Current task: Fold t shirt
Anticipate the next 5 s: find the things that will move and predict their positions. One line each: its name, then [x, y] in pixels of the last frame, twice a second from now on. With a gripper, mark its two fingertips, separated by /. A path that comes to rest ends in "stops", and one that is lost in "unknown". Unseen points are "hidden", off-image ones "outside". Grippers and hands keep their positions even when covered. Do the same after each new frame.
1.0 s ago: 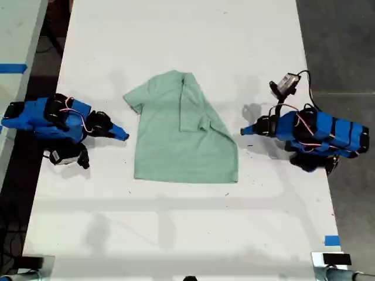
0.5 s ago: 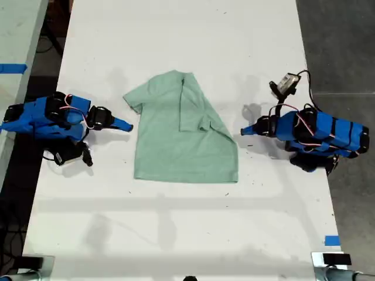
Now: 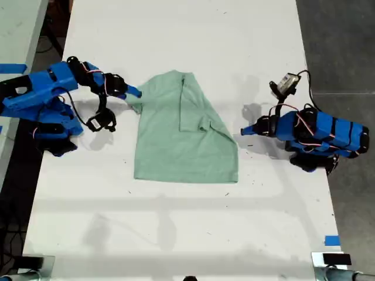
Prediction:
green t-shirt: [180, 132] [180, 132] [180, 132] [182, 135] [184, 138] stops
robot's left gripper: [134, 93]/[143, 92] [128, 87]/[137, 86] [134, 92]/[134, 92] [175, 112]/[178, 112] [169, 106]/[169, 106] [136, 120]/[136, 120] stops

